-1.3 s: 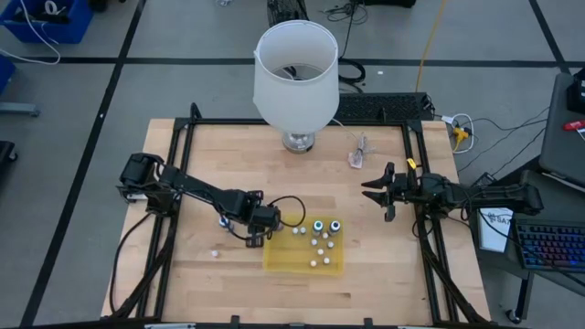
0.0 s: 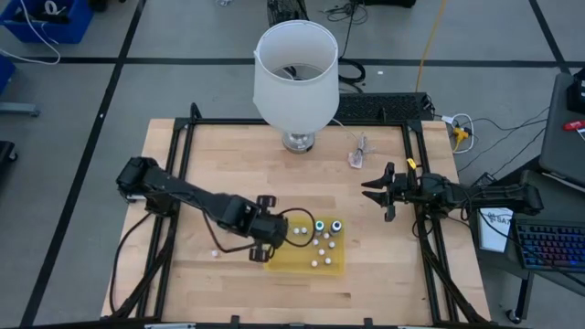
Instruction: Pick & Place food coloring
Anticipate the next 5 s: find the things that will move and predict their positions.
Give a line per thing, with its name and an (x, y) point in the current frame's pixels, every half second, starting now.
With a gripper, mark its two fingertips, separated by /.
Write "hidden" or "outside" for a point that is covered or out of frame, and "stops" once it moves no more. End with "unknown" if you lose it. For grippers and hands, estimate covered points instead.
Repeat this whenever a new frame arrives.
small bottle with teal band: hidden hidden hidden (243, 206) (243, 206) hidden hidden (243, 206) hidden (227, 207) hidden
robot's left gripper: (277, 227)/(277, 232) (300, 248)/(299, 252) (297, 248)/(296, 252) (298, 249)/(296, 256) (300, 246)/(298, 254) (297, 229)/(295, 238) (251, 186)/(256, 195) (245, 184)/(254, 198) (240, 189)/(249, 200) (232, 193)/(241, 204) (235, 198)/(242, 209)

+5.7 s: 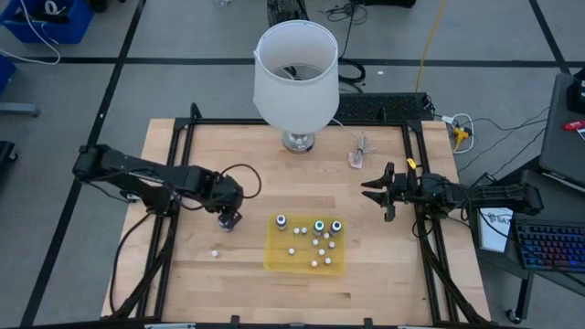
blue-capped food coloring bottle: (226, 224) hidden hidden hidden hidden hidden hidden hidden hidden (274, 243) (274, 243)
robot's left gripper: (222, 204)/(231, 214) (220, 213)/(229, 223) (223, 216)/(232, 227) (224, 218)/(231, 227) (237, 219)/(241, 226) (269, 230)/(270, 240) (278, 236)/(279, 245) (276, 235)/(278, 249) (254, 215)/(262, 239) (202, 236)/(218, 251) (206, 245)/(220, 258)

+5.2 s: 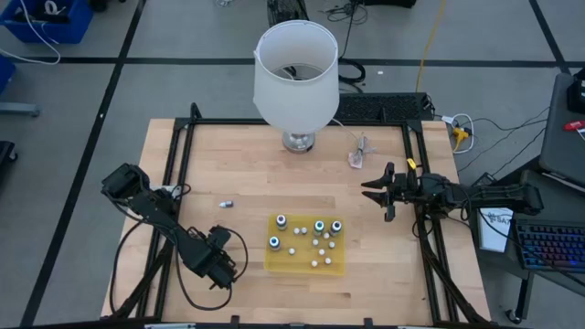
robot's left gripper: (204, 243)/(218, 255) (208, 249)/(220, 259) (211, 248)/(220, 256) (211, 250)/(218, 255) (211, 250)/(216, 253) (223, 254)/(225, 258) (270, 263)/(271, 268) (284, 247)/(284, 251) (285, 253)/(286, 257) (283, 256)/(283, 261) (289, 257)/(289, 262)

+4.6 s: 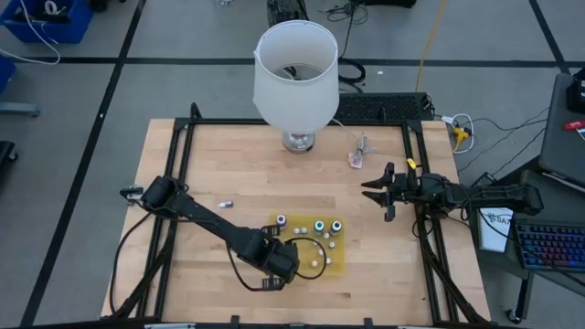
robot's left gripper: (281, 257)/(282, 261) (291, 255)/(292, 260) (307, 253)/(307, 258) (306, 257)/(305, 262) (304, 259)/(304, 263) (306, 253)/(306, 269) (299, 237)/(299, 256) (234, 194)/(242, 210) (212, 199)/(220, 212) (218, 198)/(225, 210) (220, 197)/(227, 210)

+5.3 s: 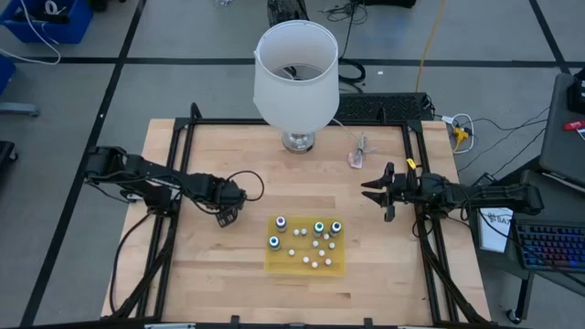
small bottle with teal band: hidden hidden hidden (281, 213) hidden hidden hidden hidden hidden hidden (335, 180)
robot's left gripper: (221, 197)/(228, 210) (226, 206)/(228, 209) (246, 205)/(247, 207) (285, 210)/(285, 213) (295, 189)/(296, 193) (307, 189)/(307, 192) (306, 188)/(306, 191) (306, 189)/(306, 192) (311, 184)/(311, 194) (325, 180)/(325, 192) (334, 181)/(333, 190)
robot's right gripper: (361, 192)/(361, 186) (361, 192)/(361, 186) (361, 192)/(361, 186) (361, 191)/(361, 185) (366, 178)/(367, 172) (331, 187)/(333, 177) (309, 194)/(311, 180) (306, 196)/(307, 184) (309, 185)/(309, 182) (325, 181)/(326, 178) (334, 178)/(335, 175)

